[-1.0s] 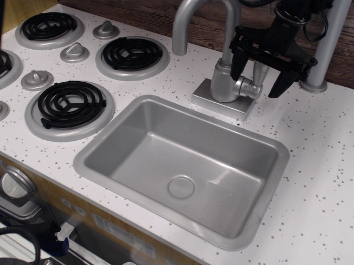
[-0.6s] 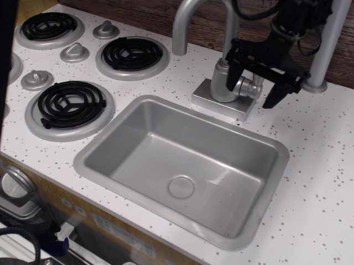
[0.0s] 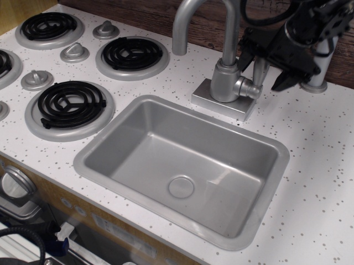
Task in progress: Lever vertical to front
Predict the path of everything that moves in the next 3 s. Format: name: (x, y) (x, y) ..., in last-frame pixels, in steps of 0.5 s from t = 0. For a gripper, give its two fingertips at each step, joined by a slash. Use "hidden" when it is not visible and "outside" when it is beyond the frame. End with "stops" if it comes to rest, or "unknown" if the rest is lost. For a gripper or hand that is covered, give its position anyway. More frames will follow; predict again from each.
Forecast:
silver faucet lever: (258, 76) (258, 76) (258, 76) (254, 83) (251, 92) (248, 99) (247, 103)
black robot gripper: (240, 71)/(274, 90) (248, 59)/(279, 77) (250, 64)/(270, 75) (240, 80)/(262, 90) (235, 99)/(256, 107) (233, 110)/(253, 117) (231, 115)/(252, 121)

